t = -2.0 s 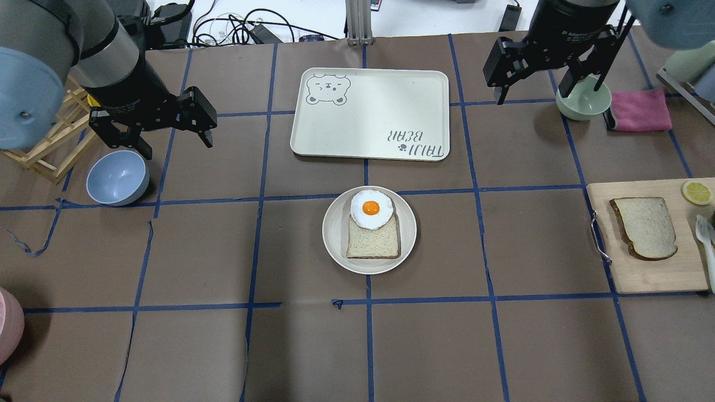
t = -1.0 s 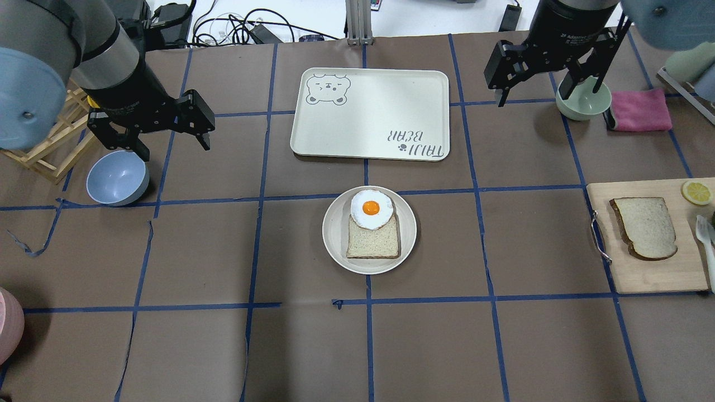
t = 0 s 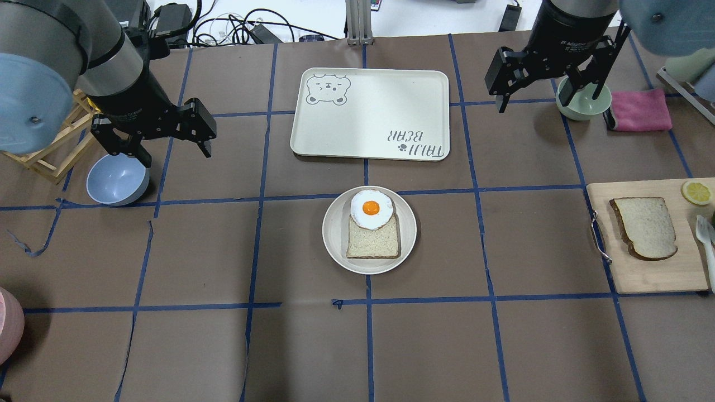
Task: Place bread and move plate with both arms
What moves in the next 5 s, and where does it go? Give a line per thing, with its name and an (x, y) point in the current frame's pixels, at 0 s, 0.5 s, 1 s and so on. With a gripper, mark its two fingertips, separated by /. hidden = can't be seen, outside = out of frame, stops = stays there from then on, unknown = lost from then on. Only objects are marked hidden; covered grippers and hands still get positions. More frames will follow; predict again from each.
bread slice with dark crust: (645, 228) (645, 228) (645, 228) (645, 228) (645, 228) (645, 228) (647, 229) (650, 225) (632, 206) (505, 200) (429, 212)
robot's right gripper: (503, 105)/(561, 101) (503, 111)/(561, 108) (543, 149)/(595, 152) (592, 211)/(637, 213) (614, 223)/(639, 223) (617, 225)/(636, 225) (626, 228)/(628, 228) (633, 222)/(634, 222) (613, 187)/(614, 187) (488, 184)/(489, 184) (410, 194)/(410, 194)

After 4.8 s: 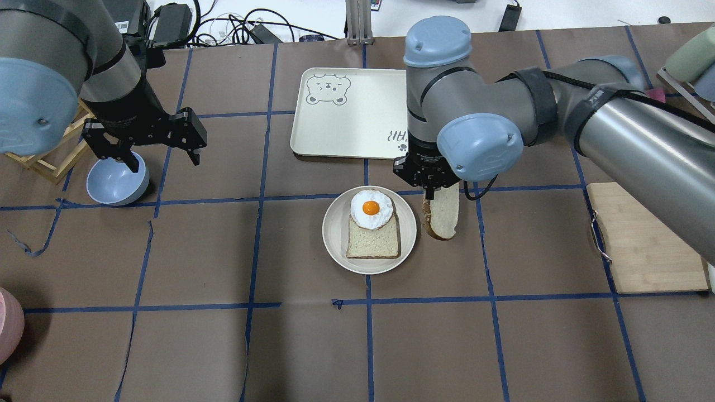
bread slice with dark crust: (441, 210) (411, 215) (386, 219) (380, 220) (374, 222) stops
robot's left gripper: (139, 168)/(195, 162) (140, 168)/(195, 162) (141, 168)/(197, 162) (143, 168)/(198, 161) (143, 167)/(198, 161) (142, 166)/(197, 160) (175, 166)/(226, 160) (242, 182)/(287, 182) (277, 203)/(316, 204) (297, 217)/(329, 219) (304, 221)/(335, 224)
robot's right gripper: (435, 191)/(436, 191) (384, 197)/(385, 197) (373, 202)/(374, 202) (365, 205)/(368, 205) (347, 190)/(380, 192) (426, 141)/(474, 139) (494, 107)/(550, 100) (495, 99)/(554, 96) (491, 92)/(550, 92) (494, 87)/(553, 86) (500, 85)/(559, 85)

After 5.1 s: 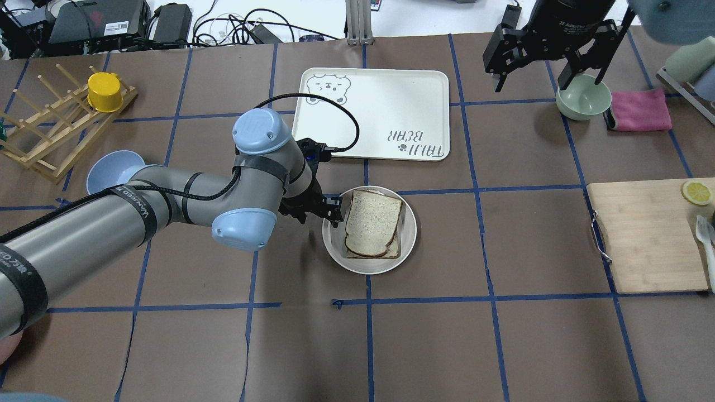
bread slice with dark crust: (372, 222) (374, 222) (377, 217) (385, 175) (370, 140) (367, 100) stops
round white plate with egg toast: (370, 230) (371, 230) (373, 225) (378, 184) (363, 150) (362, 109) (367, 102) stops
robot's left gripper: (306, 221)/(335, 225) (320, 225)/(332, 227) (328, 217)/(329, 217) (330, 180)/(332, 180) (313, 140)/(314, 139) (320, 112)/(321, 112) (326, 107)/(327, 107) (320, 105)/(334, 100) (280, 96)/(315, 86) (222, 91)/(265, 80) (183, 106)/(235, 94)

